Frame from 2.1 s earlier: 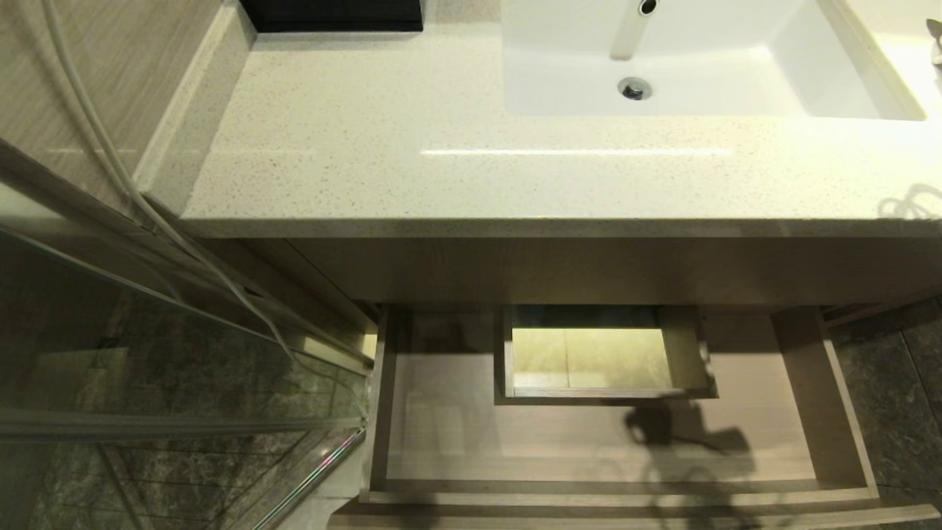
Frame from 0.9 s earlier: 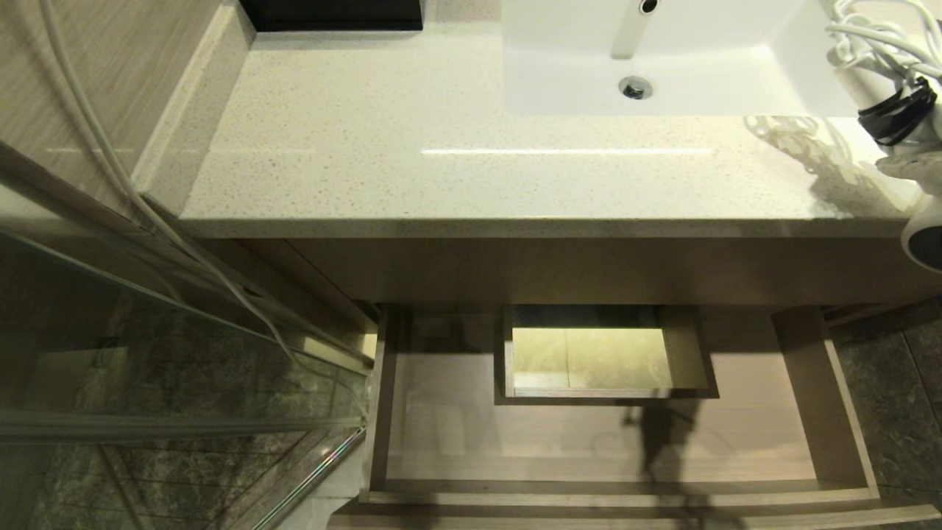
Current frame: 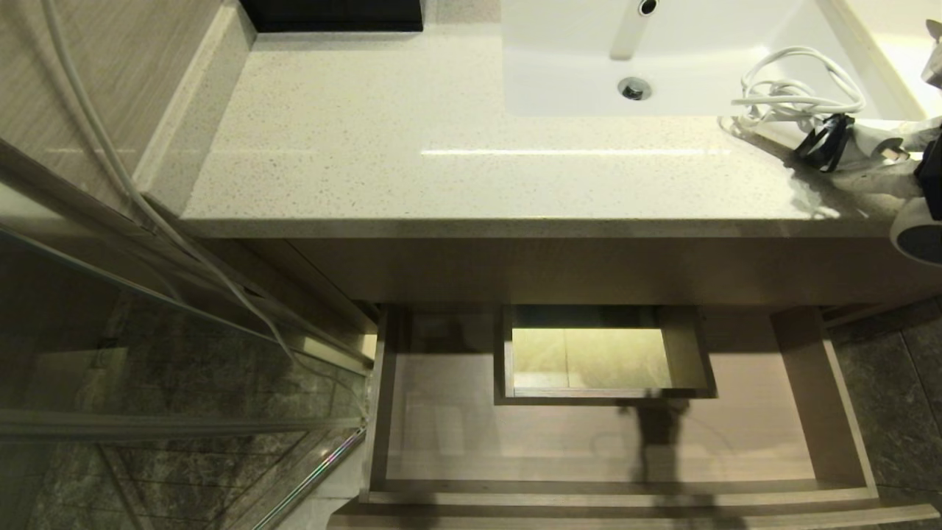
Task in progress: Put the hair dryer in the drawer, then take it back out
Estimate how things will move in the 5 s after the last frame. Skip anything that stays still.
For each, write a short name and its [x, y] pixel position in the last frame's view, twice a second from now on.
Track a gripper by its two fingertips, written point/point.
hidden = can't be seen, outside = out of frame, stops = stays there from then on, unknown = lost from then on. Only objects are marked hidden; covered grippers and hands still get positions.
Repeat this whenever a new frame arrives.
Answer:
white hair dryer with cord: [877, 155] [879, 155] [879, 155] [879, 155] [879, 155] [879, 155] [855, 112] [829, 67] hidden hidden hidden
wooden vanity drawer: [612, 415] [612, 415] [612, 415] [612, 415] [612, 415] [612, 415] [608, 382] [604, 346] [603, 321] [602, 299] [601, 277]
right gripper: [832, 181]/[867, 137] [821, 184]/[857, 126] [857, 166]/[893, 117] [895, 147]/[930, 109] outside outside outside outside outside outside outside

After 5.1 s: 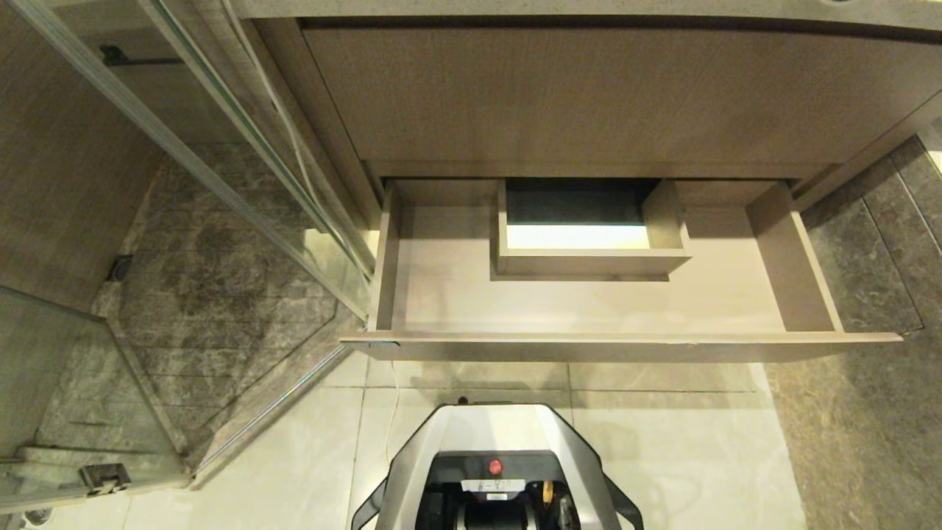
wooden vanity drawer: [601, 274] [611, 282] [622, 289] [643, 305] [684, 335] [698, 342] [650, 326] [603, 309] [598, 310] stops
right gripper: outside outside outside outside outside outside outside outside outside [921, 375]/[936, 364] [898, 349]/[916, 348]

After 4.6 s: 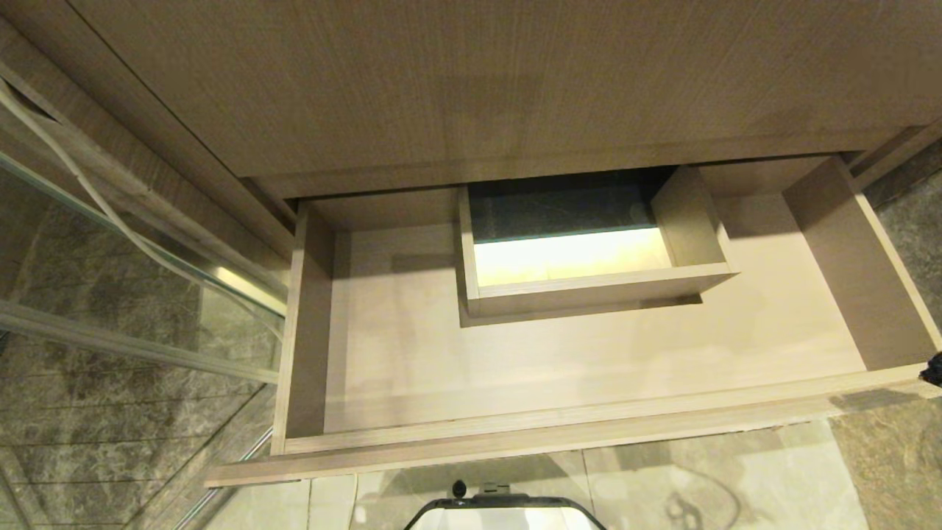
wooden vanity drawer: [592, 311] [592, 311] [588, 292] [581, 257] [577, 217] [575, 198] stops
right gripper: [921, 375]/[936, 364] [892, 342]/[910, 344] [897, 294]/[916, 300] [915, 210]/[934, 219] outside outside outside outside outside outside outside

